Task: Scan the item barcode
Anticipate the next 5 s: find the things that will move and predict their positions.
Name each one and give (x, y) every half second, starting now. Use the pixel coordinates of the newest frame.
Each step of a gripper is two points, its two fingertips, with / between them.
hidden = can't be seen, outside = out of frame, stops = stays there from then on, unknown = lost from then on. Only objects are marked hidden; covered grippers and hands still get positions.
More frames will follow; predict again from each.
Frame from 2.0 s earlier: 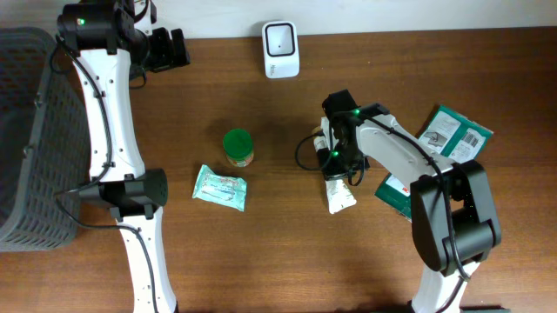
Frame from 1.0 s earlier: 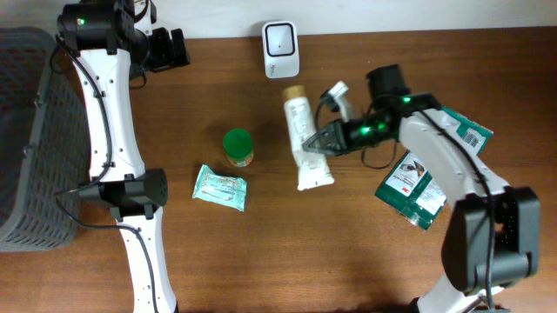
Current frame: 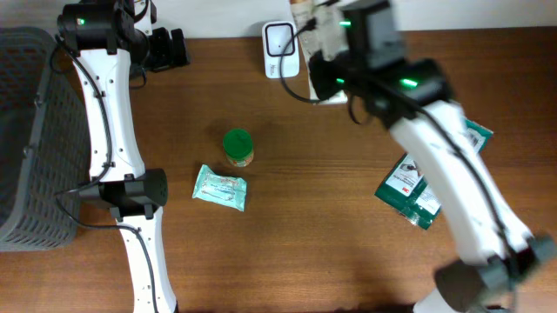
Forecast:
white tube with gold cap: (319, 49) (311, 45) (303, 41) (307, 37) (354, 100) (402, 158) (424, 171) (430, 174) stops
small jar with green lid: (238, 148) (238, 148) (238, 148) (238, 148) (238, 148) (238, 148) (238, 148) (238, 148) (238, 148) (238, 148) (258, 146)
robot's right gripper: (314, 58)/(314, 58) (307, 32)/(307, 31) (308, 46)/(308, 46) (311, 47)/(311, 47) (364, 121)/(364, 121) (405, 167)/(406, 167) (428, 161)/(457, 173) (294, 106)/(331, 96) (221, 145)/(249, 122) (223, 154)/(247, 133) (226, 153)/(245, 136)

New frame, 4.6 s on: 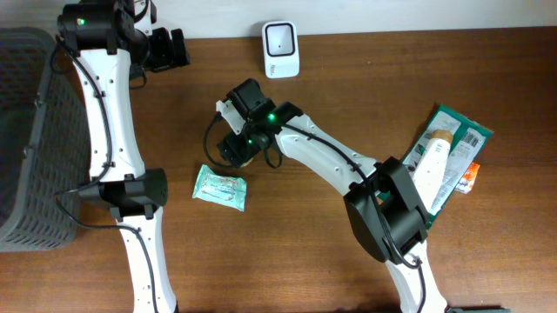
small jar with green lid: (238, 148) (263, 145) (288, 143) (307, 149) (326, 155) (326, 155) (326, 155) (326, 155) (326, 155) (327, 155) (322, 154)
robot's right gripper: (224, 155)/(247, 135) (227, 153)/(245, 137) (278, 139)/(296, 131) (311, 149)/(336, 142) (306, 140)/(345, 138) (305, 130)/(339, 140) (307, 149)/(341, 157) (315, 154)/(340, 148) (310, 149)/(336, 144) (310, 152)/(336, 147) (316, 152)/(338, 148)

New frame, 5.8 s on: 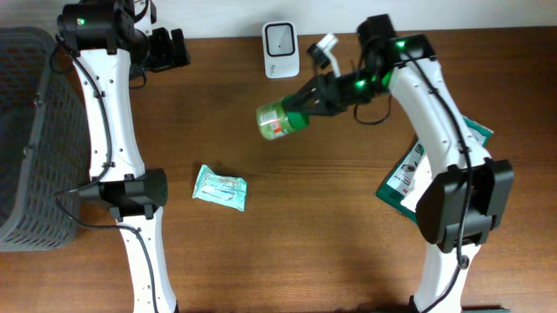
small jar with green lid: (282, 118) hidden hidden hidden hidden hidden hidden hidden (400, 127) stops
robot's right gripper: (288, 105)/(293, 107) (295, 99)/(306, 97) (289, 36)/(306, 21) (281, 33)/(291, 12) (276, 32)/(285, 11) (271, 76)/(279, 53) (313, 146)/(322, 130) (398, 124)/(414, 113) (395, 127)/(416, 113) (346, 80)/(379, 70) (241, 152)/(265, 142)

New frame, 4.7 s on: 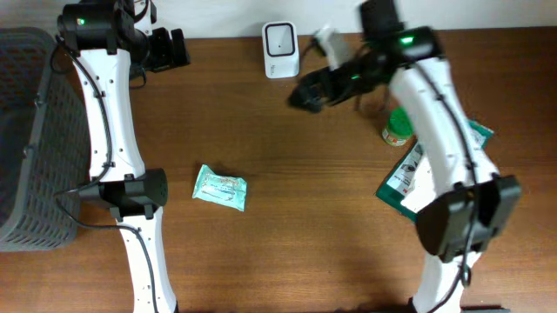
mint green wipes packet: (219, 188) (219, 188) (219, 191) (220, 194) (222, 195) (222, 195) (237, 191) (264, 184) (286, 175) (288, 164) (288, 164)
robot's left gripper: (147, 70)/(188, 58) (147, 70)/(189, 58) (147, 70)/(189, 58) (147, 70)/(189, 58) (147, 70)/(189, 58) (147, 70)/(189, 58) (147, 70)/(188, 58) (147, 70)/(189, 58) (146, 68)/(188, 56) (188, 70)/(193, 68) (241, 106)/(241, 106)
robot's right gripper: (289, 102)/(316, 90) (225, 175)/(248, 164) (224, 184)/(245, 177) (229, 188)/(229, 188) (270, 163)/(273, 161) (204, 198)/(214, 191) (226, 197)/(237, 192) (271, 173)/(286, 168) (278, 192)/(295, 188) (316, 151)/(332, 149) (317, 129)/(332, 129)

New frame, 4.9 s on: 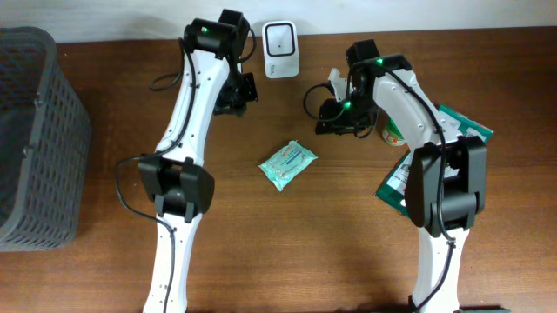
mint green wipes packet: (288, 164) (288, 164) (288, 164) (290, 164) (291, 165) (293, 165) (296, 160) (328, 145) (323, 160) (319, 169) (315, 171)
robot's left gripper: (243, 114)/(243, 114) (224, 109)/(224, 109) (244, 151)/(244, 151) (272, 177)/(272, 177) (268, 174)/(268, 174) (266, 168)/(266, 168) (260, 167)/(260, 167) (258, 168)/(265, 167) (182, 117)/(188, 114) (186, 118)/(193, 116) (177, 122)/(205, 112)
robot's right gripper: (318, 131)/(333, 131) (317, 130)/(332, 130) (318, 130)/(333, 130) (317, 129)/(333, 130) (307, 134)/(323, 134) (311, 154)/(327, 157) (286, 158)/(294, 161) (333, 139)/(337, 138) (311, 167)/(319, 160) (310, 156)/(327, 151) (344, 175)/(349, 176)

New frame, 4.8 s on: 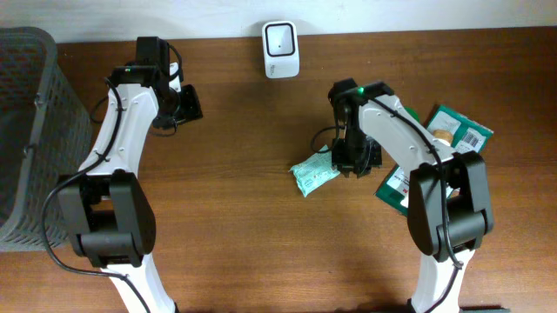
mint green wipes packet: (317, 170) (310, 172) (292, 176) (292, 176) (292, 176) (290, 174) (289, 173) (291, 174) (292, 163) (301, 112) (310, 61)
robot's left gripper: (182, 120)/(200, 114) (177, 122)/(205, 112) (177, 122)/(205, 112) (222, 121)/(245, 123) (243, 125)/(262, 129) (263, 140)/(268, 140) (275, 160)/(275, 160) (280, 173)/(280, 173) (278, 174)/(284, 171) (189, 102)/(204, 94) (145, 111)/(181, 97)
robot's right gripper: (348, 176)/(355, 177) (329, 159)/(334, 160) (279, 156)/(285, 155) (326, 142)/(341, 146) (317, 175)/(331, 183) (303, 170)/(313, 176) (302, 168)/(312, 173) (302, 168)/(312, 173) (295, 165)/(297, 166) (301, 143)/(301, 143) (324, 58)/(325, 58)

